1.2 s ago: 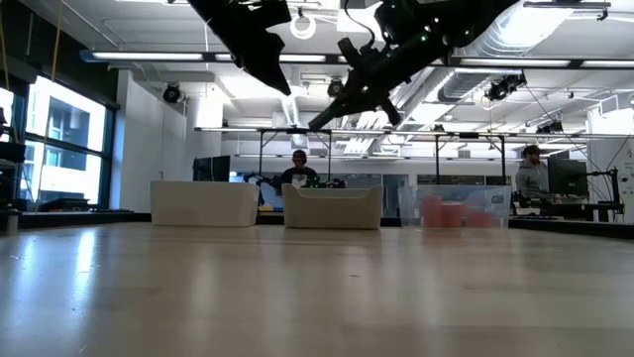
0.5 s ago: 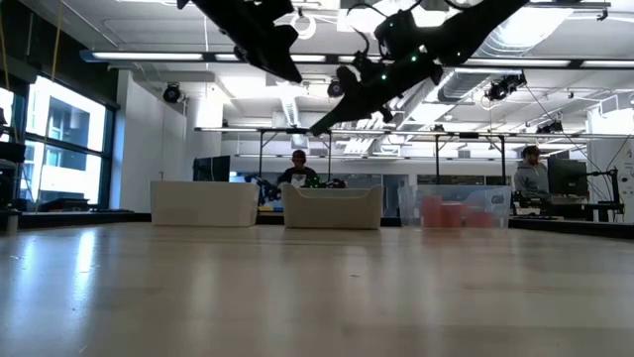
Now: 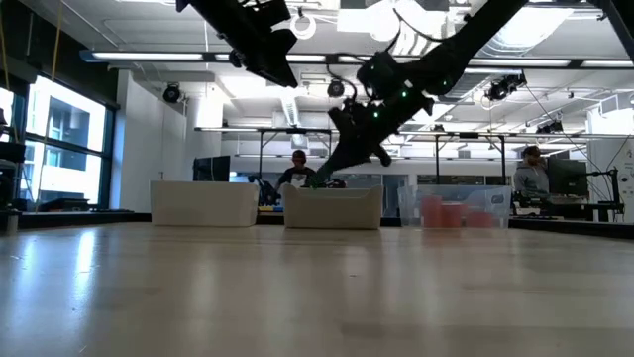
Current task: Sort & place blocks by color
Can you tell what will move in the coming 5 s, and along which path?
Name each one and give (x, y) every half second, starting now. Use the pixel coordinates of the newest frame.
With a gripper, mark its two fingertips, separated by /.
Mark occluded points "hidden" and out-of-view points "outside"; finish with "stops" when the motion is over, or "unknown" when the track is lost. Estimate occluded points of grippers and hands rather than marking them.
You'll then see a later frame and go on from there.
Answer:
green block: (321, 175) (325, 183) (329, 192) hidden hidden hidden hidden hidden hidden hidden hidden
robot's left gripper: (288, 85)/(295, 86) (286, 88)/(293, 89) (286, 88)/(293, 89) (288, 88)/(296, 88) (277, 51)/(284, 46) (235, 38)/(237, 26) (204, 58)/(201, 45) (185, 93)/(180, 81) (172, 99)/(166, 87) stops
robot's right gripper: (326, 165)/(328, 167) (332, 191)/(334, 193) (331, 191)/(335, 194) (329, 184)/(337, 191) (325, 140)/(332, 148) (306, 87)/(312, 98) (286, 52)/(292, 66) (274, 14)/(279, 32) outside/(277, 6) outside outside

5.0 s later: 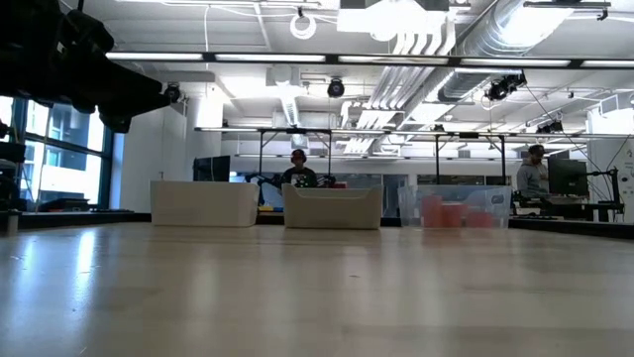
robot's right gripper: outside (442, 2)/(441, 15) (477, 37)/(472, 51) (501, 61)/(495, 73) (506, 102)/(501, 111) (507, 107)/(502, 117) stops

